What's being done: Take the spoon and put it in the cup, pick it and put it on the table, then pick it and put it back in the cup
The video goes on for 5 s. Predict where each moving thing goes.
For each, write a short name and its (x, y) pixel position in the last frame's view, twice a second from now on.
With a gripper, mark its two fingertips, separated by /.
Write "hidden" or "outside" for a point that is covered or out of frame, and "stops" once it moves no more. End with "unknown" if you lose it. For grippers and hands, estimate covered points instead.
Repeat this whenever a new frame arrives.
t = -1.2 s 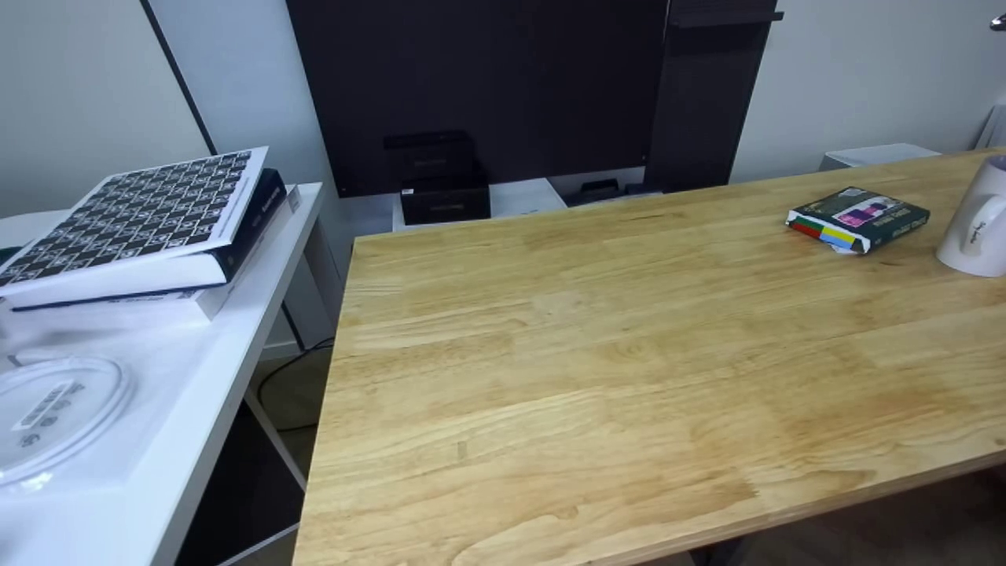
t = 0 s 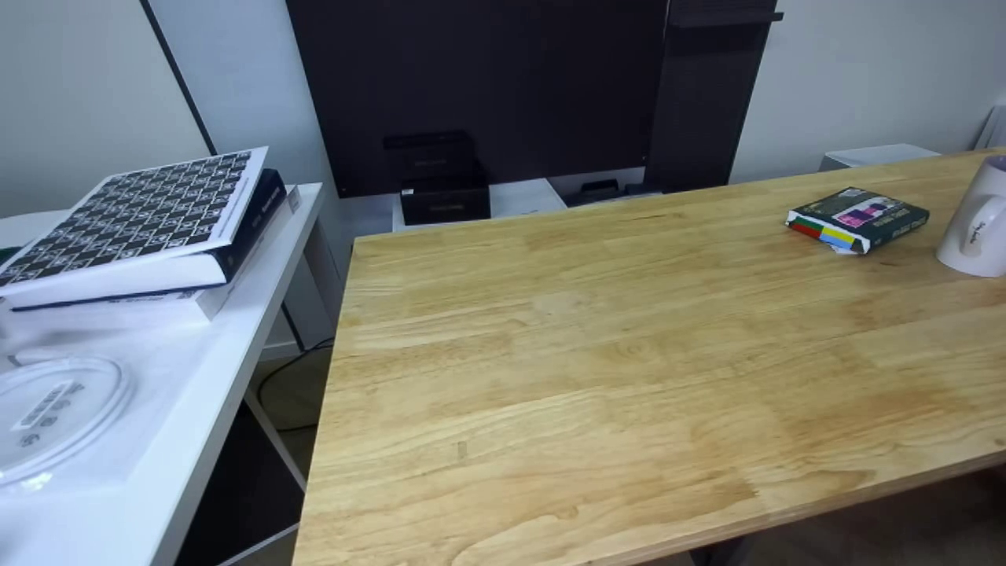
white mug: (989, 215) (989, 215) (989, 215) (988, 215) (975, 207) (967, 205) stops
metal spoon: hidden hidden hidden (1002, 148) (994, 114) (995, 128) (992, 127) (1004, 152) hidden (1000, 149) hidden
black robot gripper: outside outside outside (1003, 36)/(1004, 30) (990, 56)/(1003, 52) (990, 67)/(1003, 62) (993, 63)/(1004, 60) (1001, 53)/(1004, 49) (1004, 66)/(1004, 60) outside outside

